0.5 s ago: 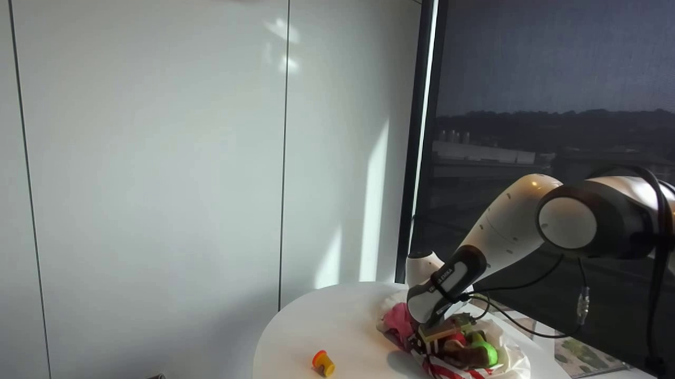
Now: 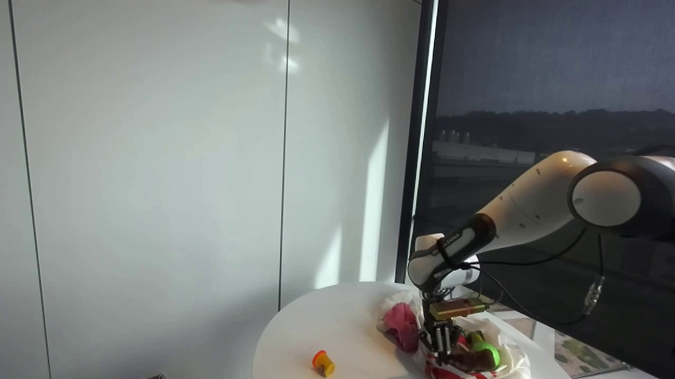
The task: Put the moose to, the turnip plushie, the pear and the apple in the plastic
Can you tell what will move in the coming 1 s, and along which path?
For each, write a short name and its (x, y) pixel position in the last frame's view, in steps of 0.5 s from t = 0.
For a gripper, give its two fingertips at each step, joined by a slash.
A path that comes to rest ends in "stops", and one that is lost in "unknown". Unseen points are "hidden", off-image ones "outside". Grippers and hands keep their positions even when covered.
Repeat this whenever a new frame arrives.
gripper: (445, 362)/(440, 364) (458, 360)/(447, 361) (457, 344)/(429, 344)

